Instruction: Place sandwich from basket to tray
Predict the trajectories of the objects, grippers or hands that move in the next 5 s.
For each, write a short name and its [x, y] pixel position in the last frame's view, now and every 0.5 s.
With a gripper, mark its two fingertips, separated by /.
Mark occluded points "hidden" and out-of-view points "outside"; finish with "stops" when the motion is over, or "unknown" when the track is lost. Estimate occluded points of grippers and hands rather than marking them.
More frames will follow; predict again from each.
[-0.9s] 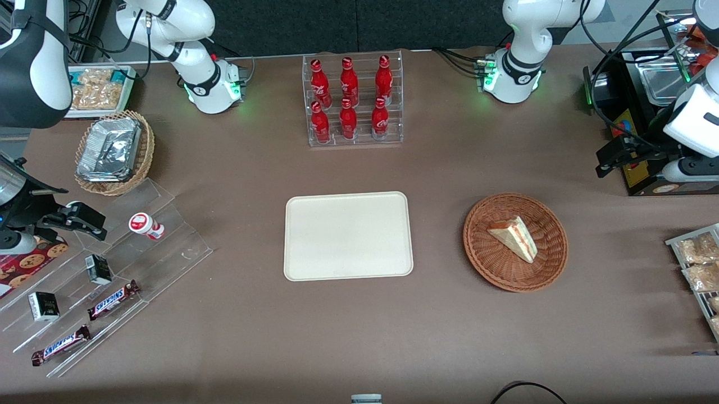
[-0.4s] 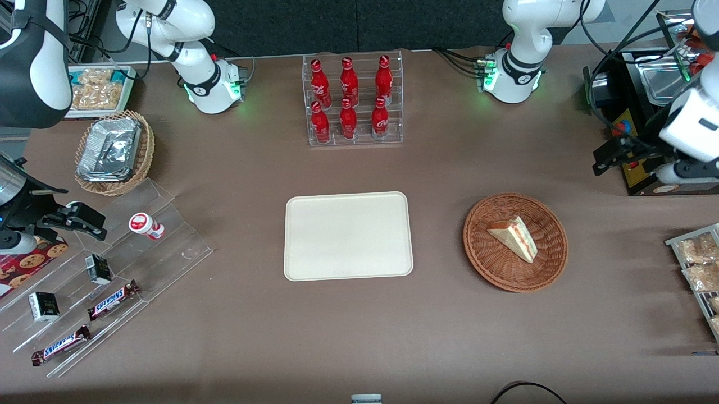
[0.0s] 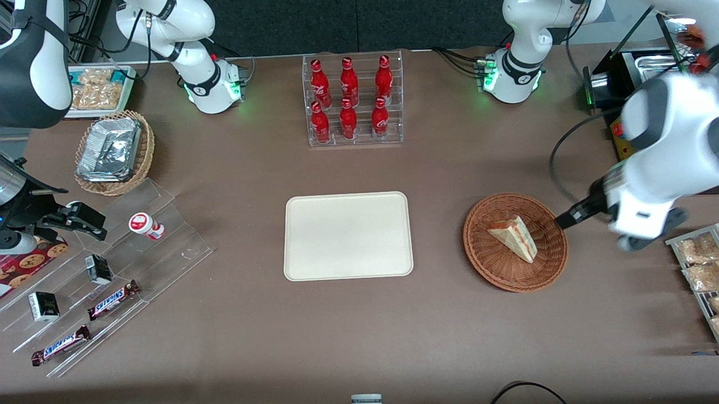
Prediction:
triangular sandwich: [515, 238] [515, 238] [515, 238] [509, 241] [466, 238] [384, 238] [352, 236] [347, 235] stops
gripper: [557, 223]/[588, 203] [516, 249]/[536, 226] [508, 245]/[524, 225] [512, 244]/[518, 237] [461, 234]/[467, 231] [373, 227]/[379, 226] [350, 230]/[355, 230] [340, 234]/[356, 234] [350, 242]/[384, 237] [449, 236]/[485, 230] [551, 209]/[590, 209]

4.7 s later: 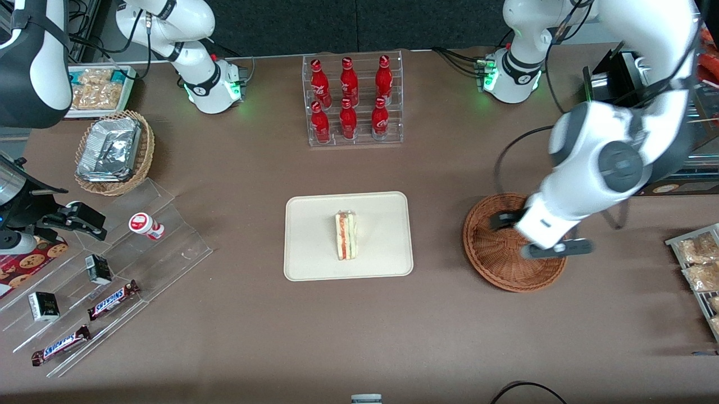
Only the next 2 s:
gripper: [498, 228]/[534, 224] [576, 184]/[619, 183] [591, 165]/[637, 164] [590, 159]/[637, 159] [593, 159]/[641, 158]

